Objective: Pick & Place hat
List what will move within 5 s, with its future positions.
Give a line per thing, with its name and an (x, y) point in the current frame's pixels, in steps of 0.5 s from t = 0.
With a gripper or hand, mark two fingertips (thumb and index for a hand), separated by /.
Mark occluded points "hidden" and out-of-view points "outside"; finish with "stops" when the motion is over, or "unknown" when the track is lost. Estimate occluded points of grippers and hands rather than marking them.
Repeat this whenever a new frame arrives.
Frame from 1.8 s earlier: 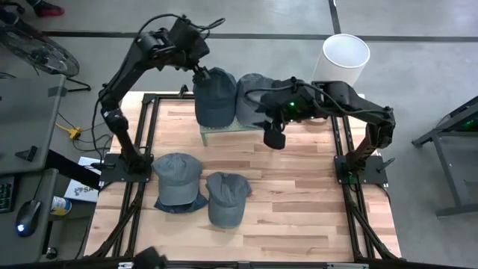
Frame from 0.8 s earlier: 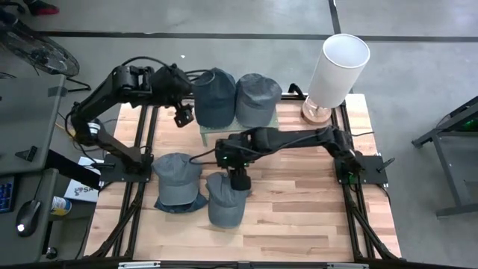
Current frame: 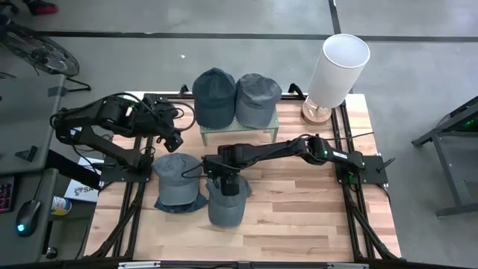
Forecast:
grey baseball cap: (227, 200) (227, 200) (229, 195) (233, 184) (237, 173) (243, 154) (248, 126) (251, 119) (255, 106) (256, 101) (257, 100)
robot's left gripper: (172, 114)/(183, 128) (172, 113)/(183, 127) (172, 112)/(183, 126) (172, 112)/(183, 126) (172, 112)/(183, 126) (174, 112)/(185, 125) (178, 108)/(190, 122) (181, 108)/(192, 122) stops
robot's right gripper: (224, 178)/(223, 169) (226, 179)/(225, 171) (226, 181)/(225, 173) (227, 177)/(226, 176) (233, 171)/(233, 170) (247, 151)/(247, 150) (261, 117)/(261, 116) (262, 103)/(262, 102) (267, 91)/(266, 90) (268, 83)/(268, 82) (264, 81)/(263, 80)

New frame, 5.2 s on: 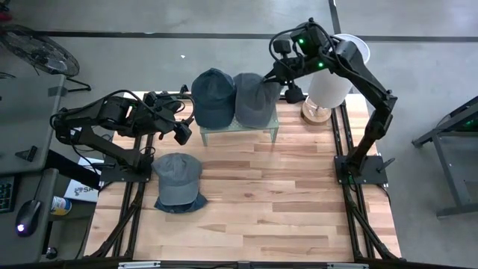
hand on the right: outside outside outside (314, 266)/(315, 256) (304, 260)/(304, 247) (299, 259)/(297, 243) (291, 258)/(288, 238) (298, 267)/(297, 251) outside outside outside
robot's left gripper: (181, 106)/(193, 119) (181, 106)/(193, 119) (182, 106)/(194, 119) (182, 105)/(194, 118) (182, 105)/(194, 118) (182, 105)/(194, 118) (182, 105)/(194, 118) (182, 107)/(194, 119) (171, 114)/(183, 126) (173, 138)/(182, 148) (170, 147)/(178, 152)
robot's right gripper: (264, 80)/(264, 80) (265, 81)/(265, 80) (263, 77)/(263, 76) (261, 75)/(261, 74) (256, 76)/(256, 76) (255, 75)/(254, 70) (253, 78)/(253, 68) (255, 74)/(256, 61) (263, 73)/(265, 58) (261, 90)/(263, 73) (258, 101)/(260, 84)

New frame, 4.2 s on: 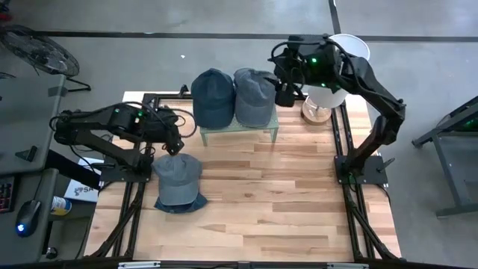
grey baseball cap: (178, 179) (178, 179) (178, 179) (178, 179) (178, 177) (178, 173) (179, 168) (195, 153) (213, 143) (228, 135) (234, 130)
robot's left gripper: (169, 121)/(180, 134) (174, 147)/(180, 155) (166, 149)/(178, 154) (169, 153)/(182, 156) (170, 156)/(183, 159) (175, 158)/(176, 158) (176, 150)/(177, 150) (189, 137)/(189, 137) (218, 135)/(218, 135) (228, 123)/(228, 123) (233, 117)/(233, 118)
robot's right gripper: (264, 78)/(267, 62) (258, 98)/(261, 81) (257, 103)/(260, 87) (259, 105)/(262, 89) (260, 105)/(263, 89) (261, 102)/(265, 86) (261, 102)/(265, 86) (258, 105)/(262, 89) (250, 112)/(254, 100) (250, 124)/(256, 116) (237, 124)/(244, 116)

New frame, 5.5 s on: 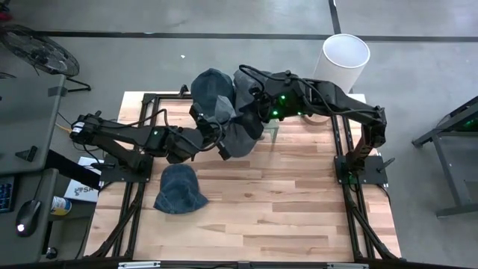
grey baseball cap: (234, 129) (234, 128) (234, 128) (235, 128) (235, 129) (234, 130) (237, 129) (247, 119) (256, 109) (260, 101) (257, 98)
robot's left gripper: (233, 117)/(233, 117) (233, 117)/(233, 117) (233, 117)/(233, 117) (233, 116)/(233, 116) (233, 117)/(233, 117) (231, 114)/(235, 120) (215, 105)/(222, 115) (204, 97)/(211, 108) (209, 104)/(215, 116) stops
robot's right gripper: (233, 120)/(239, 111) (230, 121)/(235, 114) (232, 120)/(234, 116) (227, 121)/(231, 115) (230, 120)/(231, 119) (231, 119)/(232, 118) (242, 112)/(242, 111) (260, 99)/(260, 98) (271, 87)/(270, 86) (270, 79)/(269, 78) (262, 76)/(261, 75)

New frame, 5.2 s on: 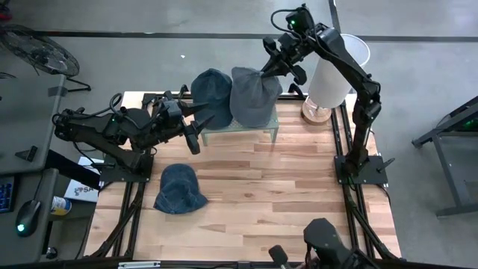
robot's left gripper: (209, 103)/(215, 113) (208, 103)/(214, 113) (207, 102)/(214, 111) (207, 102)/(214, 111) (207, 102)/(214, 111) (207, 102)/(214, 111) (208, 103)/(215, 113) (208, 103)/(214, 113) (197, 123)/(202, 132) (182, 160)/(185, 169) (164, 177)/(171, 181)
robot's right gripper: (261, 75)/(260, 74) (262, 72)/(262, 71) (258, 71)/(258, 71) (260, 67)/(260, 66) (259, 68)/(259, 67) (257, 72)/(257, 70) (254, 76)/(254, 70) (257, 69)/(258, 58) (273, 66)/(274, 53) (276, 86)/(278, 73) (274, 126)/(273, 112)

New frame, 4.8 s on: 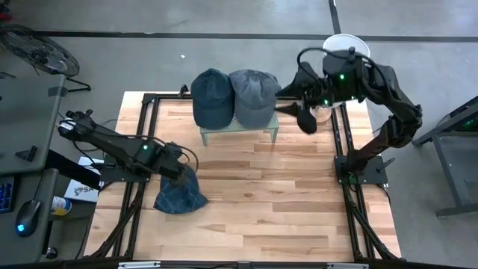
dark blue baseball cap: (180, 190) (180, 190) (180, 190) (182, 191) (183, 192) (185, 194) (203, 187) (221, 155) (226, 107) (245, 86) (248, 87)
robot's left gripper: (169, 164)/(175, 170) (161, 189)/(170, 191) (155, 200)/(164, 201) (164, 208)/(173, 208) (167, 208)/(175, 209) (171, 209)/(173, 210) (195, 205)/(196, 205) (218, 184)/(219, 184) (206, 134)/(207, 135) (227, 118)/(227, 119) (227, 120)/(228, 120)
robot's right gripper: (273, 109)/(274, 96) (278, 145)/(274, 131) (286, 168)/(281, 153) (292, 181)/(287, 164) (294, 185)/(288, 169) (294, 185)/(289, 168) (285, 202)/(280, 186) (259, 207)/(258, 190) (246, 169)/(253, 153) (223, 142)/(234, 128) (229, 136)/(242, 123)

